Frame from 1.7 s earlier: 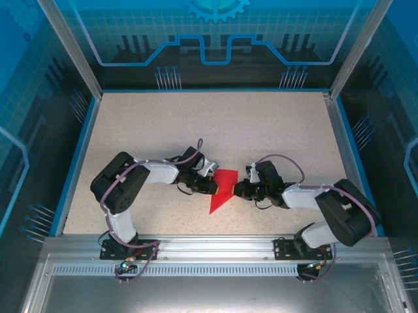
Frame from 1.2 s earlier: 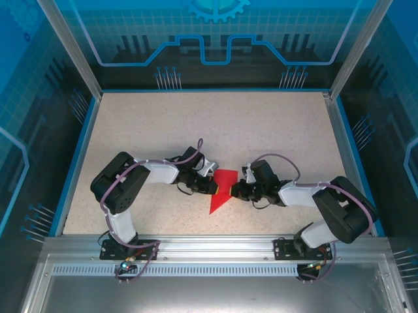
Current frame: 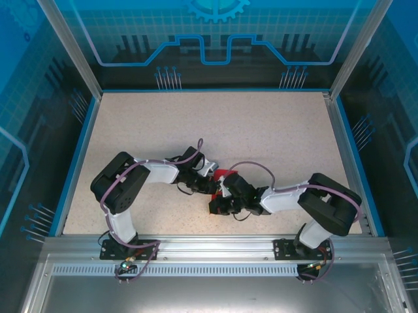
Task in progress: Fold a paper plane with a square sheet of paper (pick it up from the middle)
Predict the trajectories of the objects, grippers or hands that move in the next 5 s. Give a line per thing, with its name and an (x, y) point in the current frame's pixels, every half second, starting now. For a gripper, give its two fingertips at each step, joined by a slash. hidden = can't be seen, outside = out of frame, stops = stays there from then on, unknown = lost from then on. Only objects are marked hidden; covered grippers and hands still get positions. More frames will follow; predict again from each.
robot's left gripper: (216, 193)/(217, 193) (216, 193)/(217, 193) (216, 193)/(217, 193) (216, 193)/(217, 193) (216, 193)/(217, 193) (216, 193)/(218, 193) (209, 179)/(215, 180) (215, 195)/(217, 195) (214, 197)/(216, 197) (214, 200)/(222, 202) (215, 202)/(225, 205)
robot's right gripper: (209, 210)/(209, 210) (210, 207)/(210, 207) (221, 202)/(221, 202) (227, 192)/(227, 192) (229, 193)/(230, 193) (232, 192)/(232, 192) (235, 186)/(239, 187) (233, 190)/(240, 193) (225, 188)/(229, 189) stops

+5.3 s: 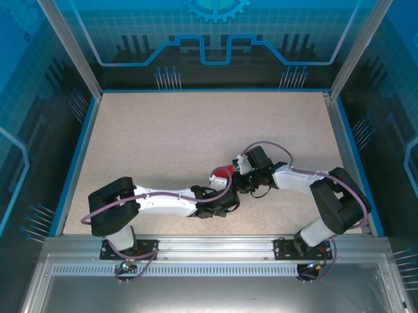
robot's right gripper: (224, 189)/(227, 190) (224, 189)/(227, 189) (225, 189)/(227, 189) (225, 189)/(227, 189) (225, 189)/(227, 190) (225, 189)/(227, 190) (225, 189)/(227, 190) (231, 177)/(238, 179) (236, 180)/(241, 181) (224, 190)/(227, 191) (216, 185)/(217, 185)

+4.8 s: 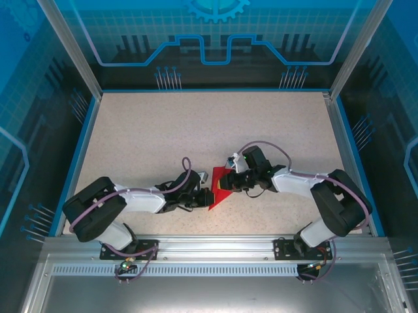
robot's right gripper: (218, 187)/(220, 187) (214, 183)/(216, 184) (217, 183)/(218, 183) (210, 182)/(212, 182) (215, 181)/(216, 181) (215, 181)/(216, 182) (216, 175)/(217, 176) (215, 180)/(216, 180) stops

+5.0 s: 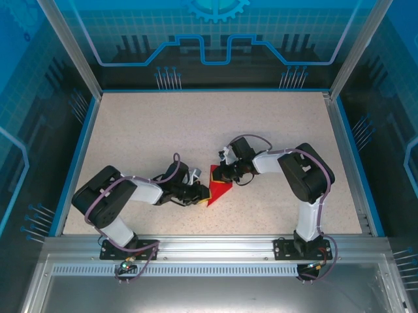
robot's left gripper: (209, 198)/(211, 197) (208, 199)/(209, 199) (210, 202)/(212, 202) (205, 199)/(209, 198) (217, 193)/(220, 192) (215, 200)/(217, 199) (215, 205)/(218, 204) (209, 212)/(212, 211) (217, 202)/(220, 201) (213, 208)/(216, 207) (205, 209)/(208, 208)

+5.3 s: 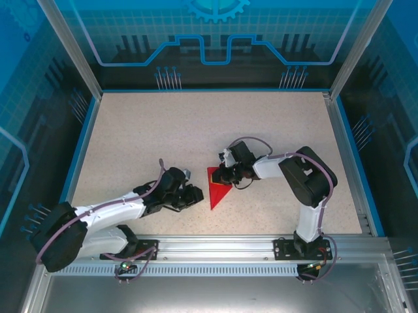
robot's left gripper: (200, 199)/(203, 197) (210, 193)/(213, 192) (209, 198)/(211, 197) stops
robot's right gripper: (212, 182)/(213, 182) (211, 182)/(212, 182) (211, 182)/(212, 182) (219, 178)/(220, 178) (214, 189)/(214, 189) (220, 182)/(220, 182) (226, 177)/(227, 177) (232, 168)/(233, 169) (227, 169)/(228, 169) (214, 189)/(215, 189) (224, 177)/(224, 177)

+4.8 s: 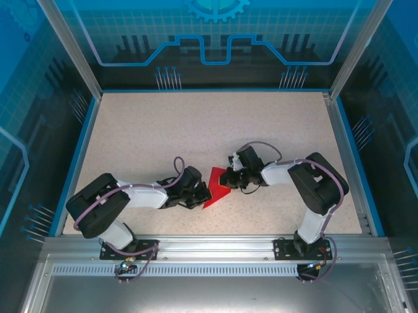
robot's right gripper: (220, 183)/(220, 183) (226, 174)/(226, 174) (229, 170)/(229, 170) (234, 163)/(235, 164) (238, 156)/(239, 156) (228, 160)/(230, 161) (225, 165)/(226, 166) (219, 172)/(220, 172) (220, 178)/(221, 178) (217, 182)/(218, 182) (218, 183)/(219, 184)

